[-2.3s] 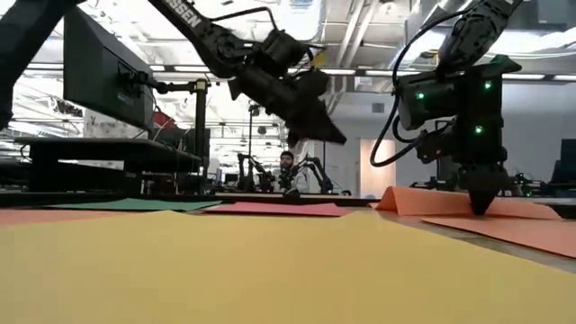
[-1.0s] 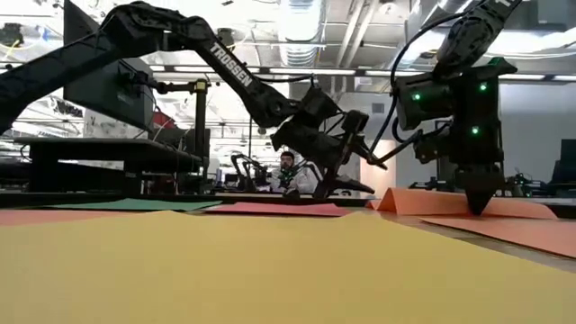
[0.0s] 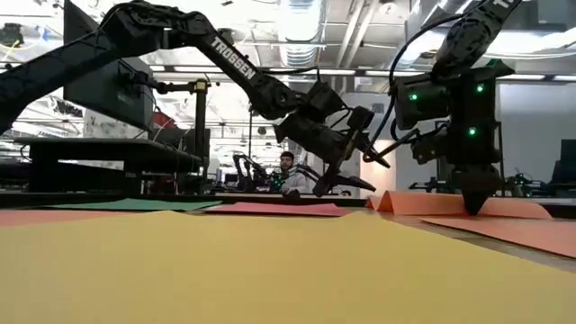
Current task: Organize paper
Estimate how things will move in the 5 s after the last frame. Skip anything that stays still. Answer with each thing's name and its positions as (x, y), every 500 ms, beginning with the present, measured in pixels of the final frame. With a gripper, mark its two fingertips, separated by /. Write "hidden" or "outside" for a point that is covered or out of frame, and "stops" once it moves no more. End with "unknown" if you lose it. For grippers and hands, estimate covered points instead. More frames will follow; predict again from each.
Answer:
orange paper sheet: (462, 204) (459, 204) (454, 202) (449, 192) (441, 178) (413, 140) (375, 87) (318, 23) (265, 43) (9, 95) (14, 150)
left gripper: (375, 190)/(390, 167) (377, 189)/(393, 167) (382, 188)/(400, 167) (387, 184)/(397, 173) (402, 150)/(406, 145) (390, 87)/(395, 81) (356, 18)/(364, 12) outside outside outside outside
right gripper: (472, 215)/(474, 212) (469, 214)/(471, 210) (462, 210)/(464, 207) (470, 200)/(473, 196) (469, 137)/(474, 134) (454, 86)/(463, 87) (444, 65)/(457, 71) (402, 8)/(412, 25) (389, 32)/(383, 76) (345, 25)/(339, 81) (328, 24)/(325, 74)

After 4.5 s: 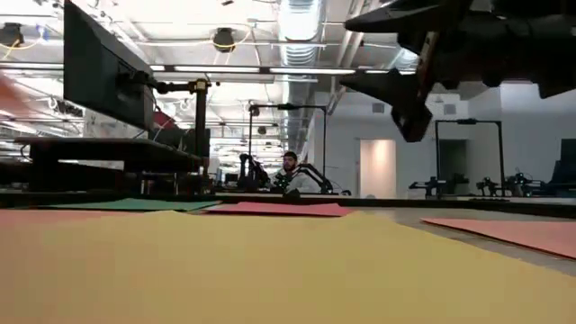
orange paper sheet: (9, 95) (14, 150) (20, 206) (25, 261) stops
right gripper: (345, 25)/(339, 81) (328, 24)/(325, 74) (312, 23)/(311, 68) (296, 22)/(296, 61) (282, 1)/(281, 41) outside outside outside outside outside outside

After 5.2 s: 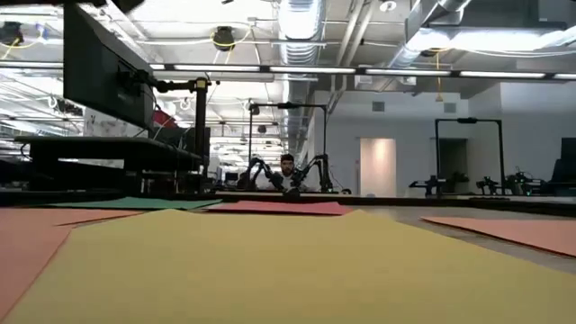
orange paper sheet: (25, 261) (25, 261) (25, 261) (35, 266) (47, 268) stops
left gripper: outside outside outside outside outside outside (89, 132)/(95, 128) (105, 133)/(116, 132) (113, 134)/(127, 135) (118, 135)/(130, 135) (130, 135)/(137, 133)
right gripper: outside outside outside outside (188, 99)/(194, 100) (256, 123)/(262, 126) (242, 106)/(248, 111) (240, 114)/(247, 118) (249, 131)/(256, 134) (271, 162)/(278, 163) (302, 205)/(307, 205)

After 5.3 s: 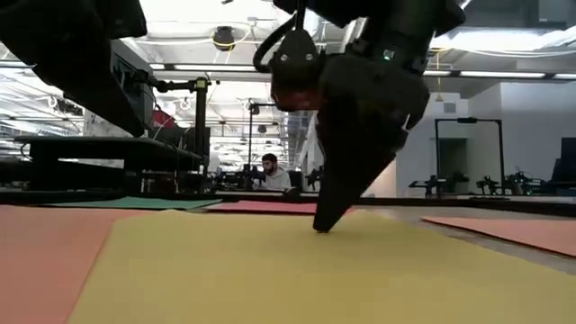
orange paper sheet: (47, 268) (65, 273) (74, 274) (72, 274) (69, 274) (69, 274) (69, 274) (69, 274) (72, 274) stops
yellow paper sheet: (275, 271) (291, 270) (295, 270) (295, 270) (293, 270) (293, 270) (293, 270) (294, 270) (297, 270) stops
left gripper: (137, 135)/(141, 132) (136, 136)/(141, 133) (136, 136)/(141, 133) (112, 142)/(120, 141) (95, 147)/(105, 147) (85, 152)/(95, 152) (40, 173)/(52, 171) outside (21, 148)/(31, 149) (28, 152)/(39, 160) (34, 159)/(46, 169)
right gripper: (320, 231)/(324, 229) (358, 232)/(362, 230) (366, 232)/(370, 230) (305, 185)/(309, 184) (229, 126)/(236, 130) (167, 78)/(182, 97) (137, 109)/(163, 128) (90, 202)/(123, 202) (95, 219)/(129, 216) (107, 206)/(138, 205) (113, 220)/(142, 217)

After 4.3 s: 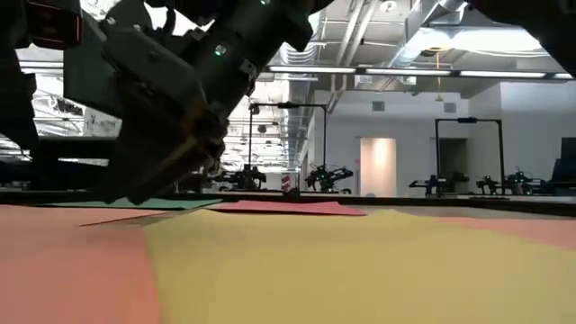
orange paper sheet: (76, 274) (76, 274) (75, 274) (70, 274) (70, 274) (70, 274) (70, 274) (78, 274) (88, 275) (97, 275) (102, 275)
left gripper: (25, 149)/(36, 157) (31, 156)/(43, 166) (36, 162)/(49, 173) (37, 162)/(50, 172) (41, 163)/(53, 171) outside outside outside outside outside outside
right gripper: (104, 200)/(136, 201) (110, 214)/(140, 213) (114, 226)/(141, 223) (111, 219)/(130, 218) (121, 198)/(133, 196) (184, 221)/(166, 206) (284, 322)/(228, 278) (292, 322)/(216, 267) (219, 314)/(169, 247) (145, 304)/(121, 226) (121, 307)/(100, 231)

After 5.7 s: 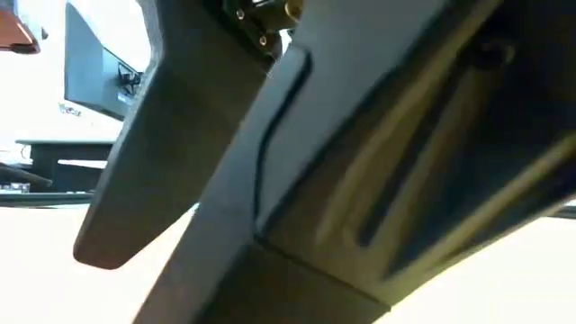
orange paper sheet: (104, 275) (85, 246) (82, 181) (81, 148) (79, 124) (68, 119) (56, 119) (62, 110) (62, 110) (65, 111) (68, 113)
right gripper: (135, 322)/(95, 262) (21, 322)/(19, 254) outside outside (13, 187)/(25, 195) (39, 150)/(49, 158) (9, 31)/(20, 40) (63, 54)/(71, 60) (63, 55)/(71, 62) (67, 57)/(75, 63) (72, 58)/(80, 64)

